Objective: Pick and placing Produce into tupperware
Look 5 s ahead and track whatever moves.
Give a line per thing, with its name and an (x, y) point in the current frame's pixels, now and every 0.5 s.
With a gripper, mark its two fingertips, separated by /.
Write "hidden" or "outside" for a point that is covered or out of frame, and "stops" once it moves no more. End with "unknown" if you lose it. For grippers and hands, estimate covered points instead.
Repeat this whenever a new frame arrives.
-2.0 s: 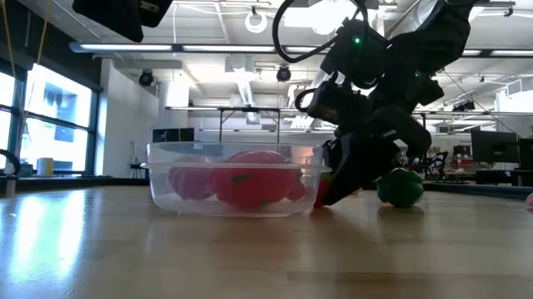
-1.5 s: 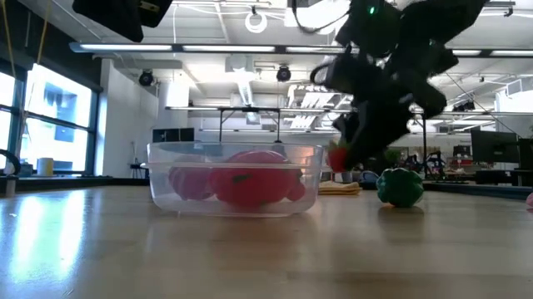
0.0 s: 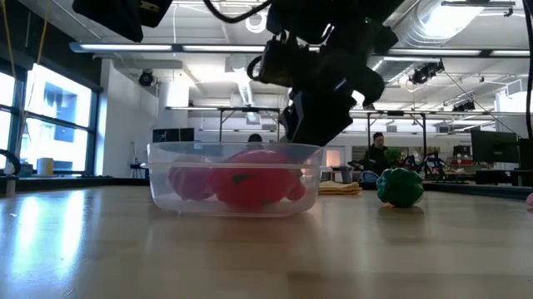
red strawberry: (293, 165) (297, 174) (300, 183) stops
clear plastic container: (236, 179) (243, 179) stops
robot's right gripper: (287, 173)/(281, 176) (288, 181)/(280, 183) (288, 181)/(278, 183) (288, 106)/(277, 116) (366, 71)/(354, 83) (423, 155)/(405, 154) (428, 169)/(402, 167) (432, 173)/(398, 173) (428, 208)/(393, 203) (418, 210)/(383, 205) (408, 208)/(376, 202)

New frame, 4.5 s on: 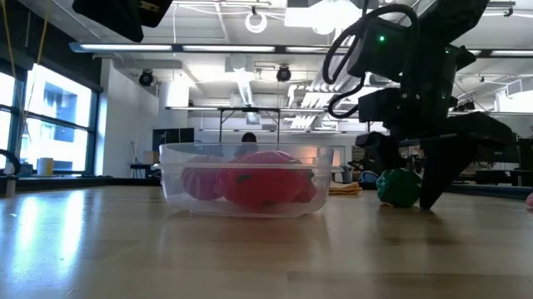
green bell pepper: (400, 188) (395, 188) (395, 187) (344, 114) (278, 99) (262, 120) (257, 144) (256, 163) (259, 172) hidden hidden
robot's right gripper: (418, 210)/(383, 205) (408, 208)/(376, 202) (404, 206)/(379, 203) (356, 142)/(338, 146) (266, 104)/(259, 115) (265, 158)/(257, 164) (252, 153)/(246, 159) (253, 173)/(248, 178) (251, 177)/(249, 178) (263, 139)/(256, 148) (320, 74)/(311, 89)

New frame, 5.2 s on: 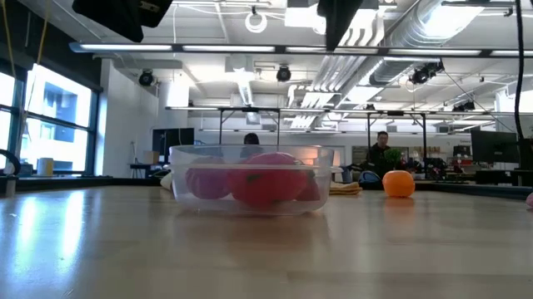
robot's right gripper: (337, 37)/(330, 54) outside outside outside outside outside outside outside outside outside outside/(404, 41)

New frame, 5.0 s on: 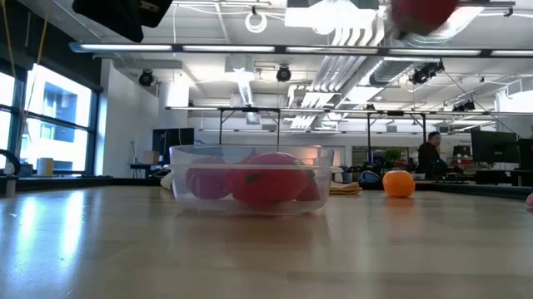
round red fruit: (423, 7) (305, 58) (272, 117) (276, 142) (281, 160) (279, 172) stops
robot's right gripper: outside/(404, 41) (282, 45)/(288, 73) (262, 133)/(268, 152) (267, 148)/(271, 160) (272, 167)/(274, 174) (272, 171)/(276, 172) (279, 127)/(279, 139) (347, 80)/(343, 82) (402, 77)/(415, 80) (395, 129)/(417, 132) (390, 160)/(413, 165)

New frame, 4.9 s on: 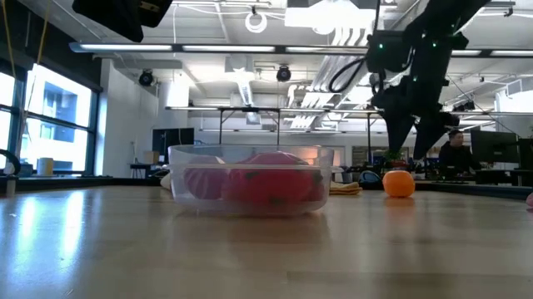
orange: (399, 184) (399, 184) (399, 184) (399, 184) (400, 184) (400, 183) (382, 163) (338, 114) (293, 65) (265, 80) (248, 138)
robot's right gripper: (393, 156)/(416, 160) (389, 169)/(412, 177) (395, 198)/(417, 201) (378, 191)/(399, 194) (392, 195)/(410, 197) (389, 195)/(406, 196) (381, 178)/(396, 183) (312, 64)/(322, 81) outside/(288, 15) (229, 128)/(244, 144) (235, 155)/(247, 162)

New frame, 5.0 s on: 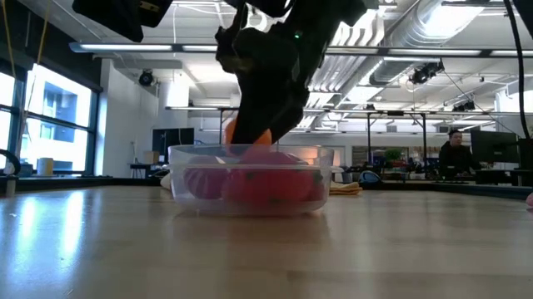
orange: (248, 138) (253, 144) (252, 147) (250, 154) stops
robot's right gripper: (235, 155)/(247, 162) (242, 162)/(251, 168) (242, 163)/(255, 169) (236, 118)/(247, 131) (346, 49)/(348, 57) (473, 62)/(493, 74) (520, 140)/outside (531, 191)/outside (528, 208)/outside outside (531, 210)/outside

